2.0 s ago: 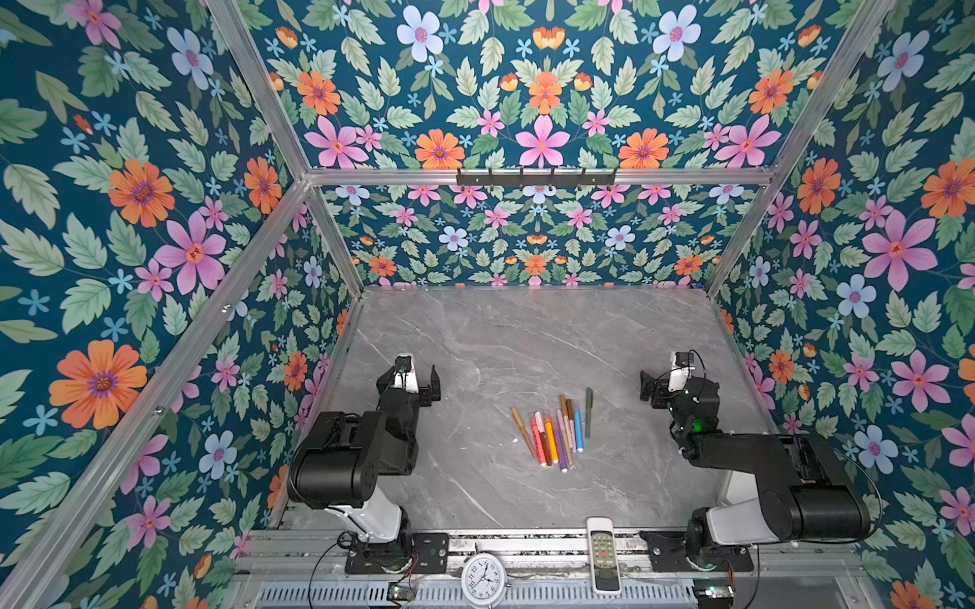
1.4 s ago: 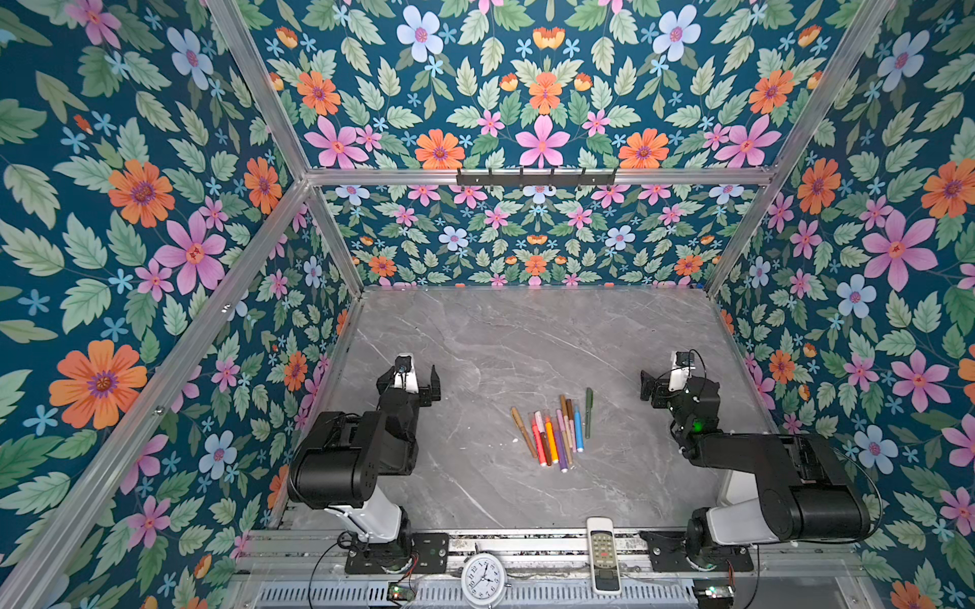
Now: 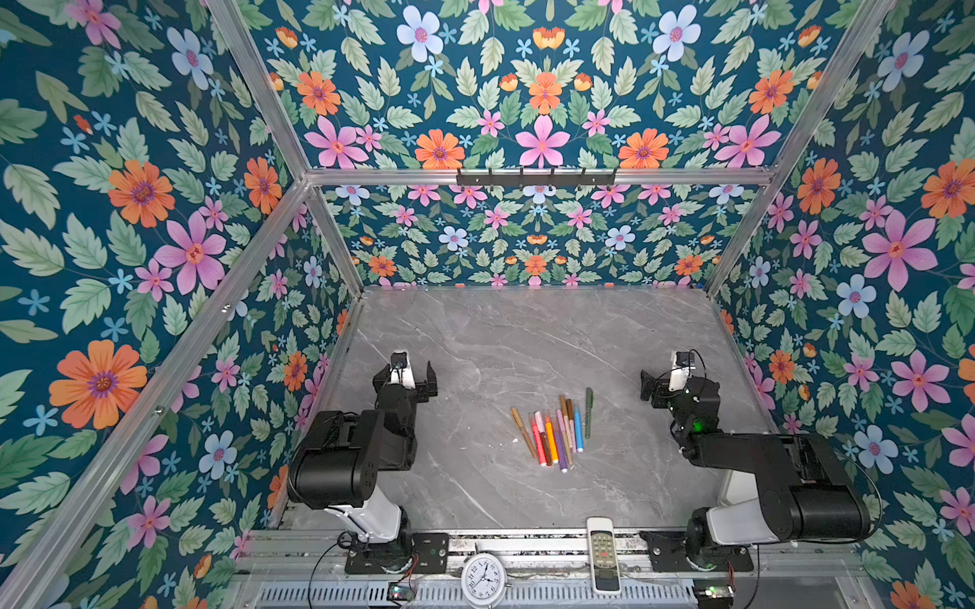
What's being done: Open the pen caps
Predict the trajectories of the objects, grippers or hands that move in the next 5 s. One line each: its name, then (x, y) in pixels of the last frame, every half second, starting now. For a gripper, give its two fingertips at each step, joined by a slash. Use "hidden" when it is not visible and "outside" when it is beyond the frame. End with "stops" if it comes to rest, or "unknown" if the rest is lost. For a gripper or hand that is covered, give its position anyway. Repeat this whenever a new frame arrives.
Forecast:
green pen cap: (590, 397) (590, 397) hidden hidden hidden hidden hidden (583, 386) (565, 389) stops
robot's left gripper: (388, 366)/(425, 364) (387, 357)/(427, 350) (460, 381)/(499, 386) (447, 391)/(486, 390) (454, 395)/(492, 395) (451, 399)/(489, 400) (470, 391)/(504, 394) (516, 378)/(541, 382) (534, 380)/(557, 382) (552, 387)/(570, 387) (572, 390)/(574, 390)
robot's right gripper: (644, 372)/(679, 373) (655, 333)/(692, 342) (576, 425)/(610, 420) (586, 445)/(605, 445) (580, 431)/(592, 432) (589, 432)/(593, 432) (606, 434)/(607, 434) (585, 426)/(586, 426) (572, 431)/(572, 431) stops

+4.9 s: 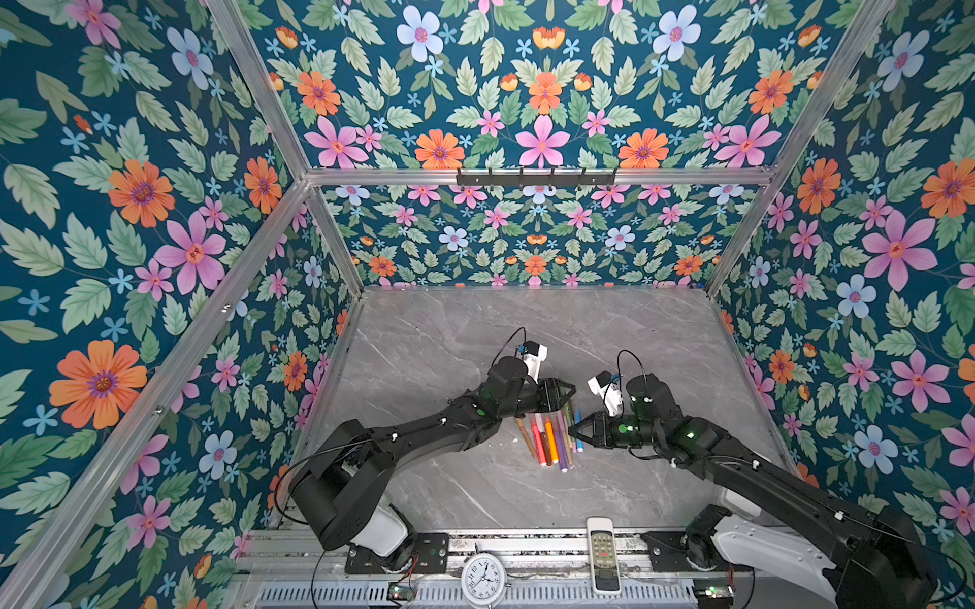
green pen body: (571, 413) (570, 411) (569, 421) (589, 424) hidden hidden (612, 375) stops
green pen cap: (567, 393) (568, 392) (568, 391) hidden hidden hidden hidden (495, 370) stops
robot's left gripper: (564, 390)/(575, 389) (576, 389)/(578, 389) (574, 381)/(576, 381) (542, 336)/(544, 336) (496, 373)/(499, 373) (493, 370)/(496, 369) (489, 372)/(499, 372) (482, 369)/(494, 369) (460, 401)/(473, 401) (461, 397)/(474, 397) (463, 392)/(476, 392)
robot's right gripper: (569, 431)/(570, 431) (568, 426)/(577, 428) (566, 421)/(567, 421) (578, 445)/(579, 445) (617, 399)/(619, 400) (611, 382)/(613, 382) (607, 382)/(619, 383) (595, 399)/(609, 398) (577, 442)/(589, 442) (582, 442)/(592, 442) (583, 433)/(587, 433)

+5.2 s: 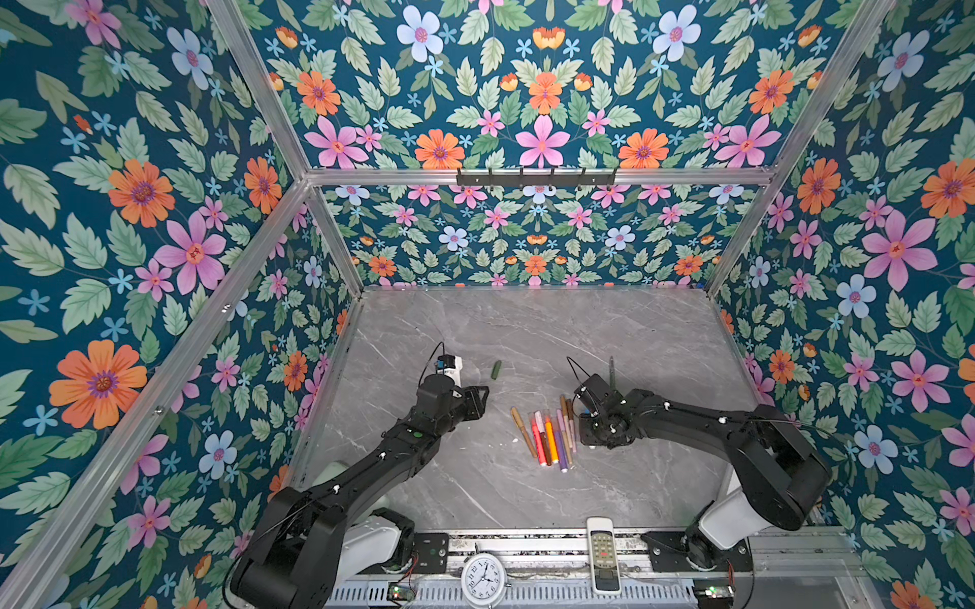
blue marker body: hidden (561, 429) (554, 432) (554, 434) (549, 434) (543, 441) (561, 434) (609, 414) (627, 391) (618, 374) (615, 371)
robot's left gripper: (477, 392)/(489, 391) (526, 402)/(535, 400) (540, 404)/(547, 402) (550, 400)/(552, 400) (550, 396)/(552, 395) (517, 335)/(520, 334) (506, 355)/(509, 354) stops
robot's right gripper: (588, 436)/(592, 436) (559, 440)/(562, 440) (551, 442)/(554, 442) (551, 439)/(559, 438) (549, 435)/(551, 435) (543, 450)/(545, 449) (552, 443)/(555, 442) (602, 419)/(605, 420) (626, 396)/(629, 397) (614, 376)/(618, 377) (612, 377)/(615, 377)

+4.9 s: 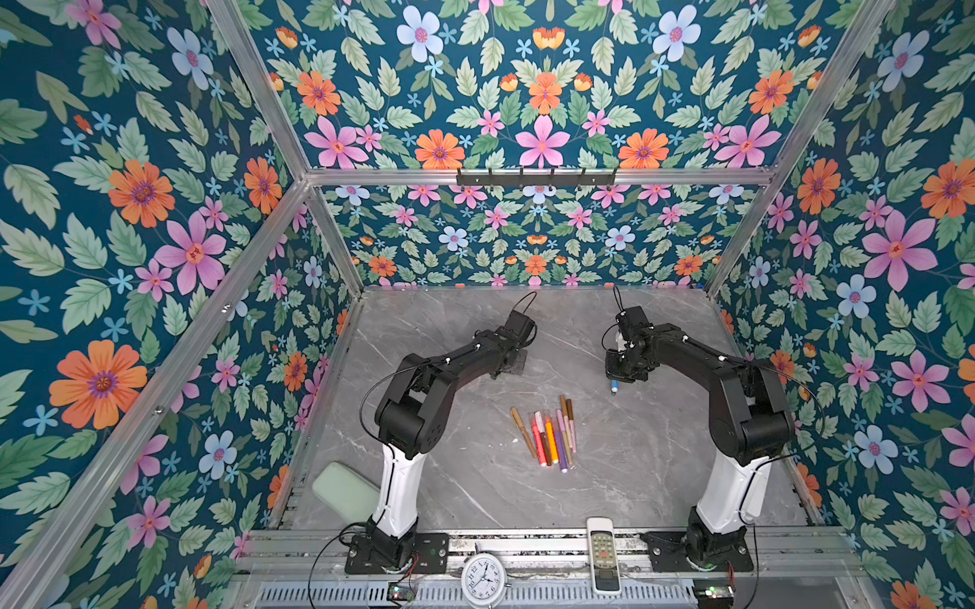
green pen body: (612, 375) (612, 375) (634, 378) (651, 384) hidden hidden (682, 394) (682, 394) (679, 394) (657, 389) (630, 385)
blue marker body: (615, 371) (614, 370) (577, 371) (549, 367) (555, 365) (602, 376) (611, 379) stops
robot's left gripper: (502, 361)/(510, 363) (501, 360)/(510, 361) (504, 359)/(512, 360) (497, 365)/(506, 365) (478, 374)/(487, 374) (483, 375)/(491, 375) (484, 375)/(493, 375) (484, 384)/(493, 384) (470, 409)/(480, 410) stops
robot's right gripper: (612, 376)/(615, 377) (610, 375)/(615, 376) (608, 376)/(617, 378) (547, 367)/(563, 367) (552, 369)/(561, 369) (609, 387)/(613, 388) (642, 378)/(666, 387) (670, 395)/(685, 404) (672, 405)/(683, 411) (659, 402)/(661, 403) (629, 396)/(631, 397)

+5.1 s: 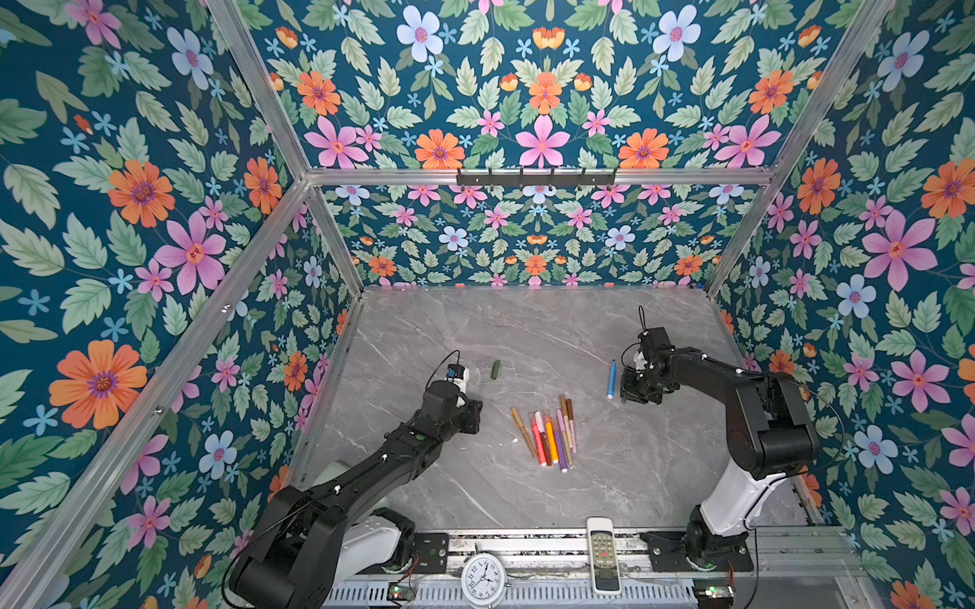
green pen body: (625, 384) (617, 382) (613, 381) (607, 379) (603, 377) (600, 376) stops
blue marker body: (612, 379) (611, 379) (608, 379) (603, 377) (597, 375) stops
robot's right gripper: (623, 395)/(626, 396) (625, 389)/(627, 390) (621, 385)/(624, 387) (612, 377)/(620, 380) (607, 373)/(614, 377) (604, 374)/(606, 375) (606, 381)/(606, 381) (603, 390)/(604, 390) (599, 388)/(601, 389) (604, 413)/(606, 413) (570, 432)/(573, 432)

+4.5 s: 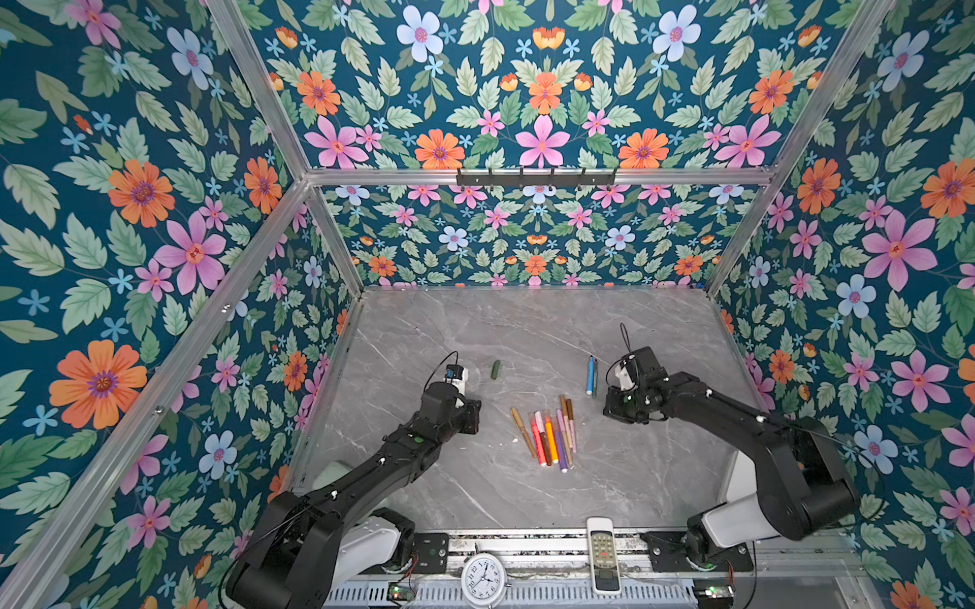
orange marker body: (551, 440) (551, 440) (551, 440) (551, 440) hidden hidden (528, 428) (526, 432) (526, 428) (528, 417) (577, 438)
orange marker cap: (547, 417) hidden hidden hidden hidden hidden (521, 404) (518, 406) (518, 403) (517, 387) (501, 350)
robot's left gripper: (470, 403)/(480, 404) (468, 403)/(477, 404) (468, 403)/(477, 404) (468, 403)/(477, 404) (473, 397)/(482, 397) (511, 400)/(519, 397) (522, 404)/(528, 401) (524, 404)/(526, 402) (524, 401)/(526, 400) (518, 375)/(520, 374) (506, 360)/(509, 360)
robot's right gripper: (604, 413)/(606, 413) (570, 432)/(573, 432) (549, 444)/(554, 443) (553, 453)/(560, 452) (552, 445)/(557, 444) (531, 441)/(534, 440) (529, 442)/(532, 441) (526, 445)/(529, 444) (520, 437)/(531, 434) (521, 431)/(523, 430) (585, 439)/(588, 439)

